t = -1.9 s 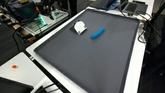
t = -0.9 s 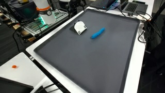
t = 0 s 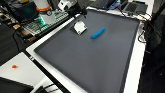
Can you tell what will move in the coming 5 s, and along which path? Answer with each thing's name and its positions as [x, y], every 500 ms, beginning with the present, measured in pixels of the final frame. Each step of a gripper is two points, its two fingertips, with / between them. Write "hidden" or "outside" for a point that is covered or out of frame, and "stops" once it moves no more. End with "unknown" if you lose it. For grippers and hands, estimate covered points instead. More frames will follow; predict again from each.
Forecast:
white dough cutter: [80, 27] [80, 27] [80, 27] [80, 27] [81, 27] [81, 27] [81, 27] [81, 27] [82, 26] [84, 21] [92, 14]
gripper: [76, 19]/[85, 18] [77, 21]/[85, 21] [78, 23]/[87, 23] [79, 24]/[87, 25] [79, 26]/[87, 27] [81, 27]/[85, 28] [82, 28]/[84, 28] [83, 28]/[83, 28] [83, 27]/[83, 27] [85, 22]/[86, 22] [91, 15]/[91, 15]

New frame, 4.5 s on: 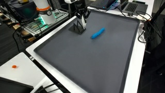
white dough cutter: [84, 22] [92, 14] [97, 15] [102, 19] [105, 22] [105, 24] [106, 25] [106, 26] [105, 27] [103, 25] [101, 24]
gripper: [85, 23]/[85, 23] [91, 15]/[91, 15] [94, 16]/[95, 16] [99, 21]/[99, 21] [102, 24]/[102, 24] [103, 26]/[103, 26] [103, 27]/[103, 27] [103, 28]/[103, 28] [102, 29]/[102, 28] [100, 28]/[100, 28] [98, 25]/[98, 25]

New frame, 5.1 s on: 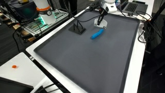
white dough cutter: [101, 24] [102, 20] [103, 20] [102, 22] [102, 25] [102, 27] [101, 28] [101, 28] [101, 28] [100, 27] [100, 26]
gripper: [98, 25]/[98, 25] [100, 22]/[100, 22] [100, 22]/[100, 22] [99, 24]/[99, 24] [99, 27]/[99, 26] [99, 29]/[99, 28] [99, 29]/[99, 29] [98, 30]/[98, 30] [98, 30]/[98, 29] [98, 29]/[98, 29] [98, 28]/[98, 28]

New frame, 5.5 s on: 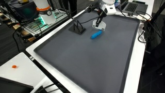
white dough cutter: [99, 25] [101, 22] [102, 21] [101, 24] [100, 27] [100, 29] [100, 30] [100, 31] [100, 31] [99, 30] [99, 29]
gripper: [97, 27]/[97, 26] [99, 24]/[99, 24] [100, 23]/[100, 23] [99, 25]/[99, 25] [98, 29]/[98, 28] [98, 31]/[98, 30] [97, 31]/[97, 31] [97, 32]/[97, 32] [97, 32]/[97, 32] [97, 31]/[97, 31] [96, 29]/[96, 29]

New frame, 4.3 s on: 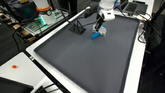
white dough cutter: [100, 30] [99, 29] [99, 28] [99, 28] [99, 28] [99, 28] [98, 30] [97, 31] stops
gripper: [97, 31]/[97, 31] [97, 30]/[97, 30] [96, 29]/[96, 29] [98, 27]/[98, 27] [98, 27]/[98, 27] [96, 29]/[97, 29] [95, 32]/[95, 31] stops

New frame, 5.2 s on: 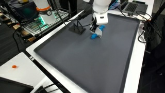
white dough cutter: [96, 31] [96, 29] [95, 24] [91, 22] [85, 22] [82, 24] [81, 26] stops
gripper: [94, 32]/[94, 32] [93, 30]/[93, 30] [93, 24]/[94, 24] [90, 21]/[91, 21] [85, 22]/[85, 22] [84, 23]/[84, 23] [83, 26]/[84, 26] [83, 27]/[84, 27] [84, 27]/[84, 27] [84, 27]/[84, 27] [83, 26]/[84, 26]

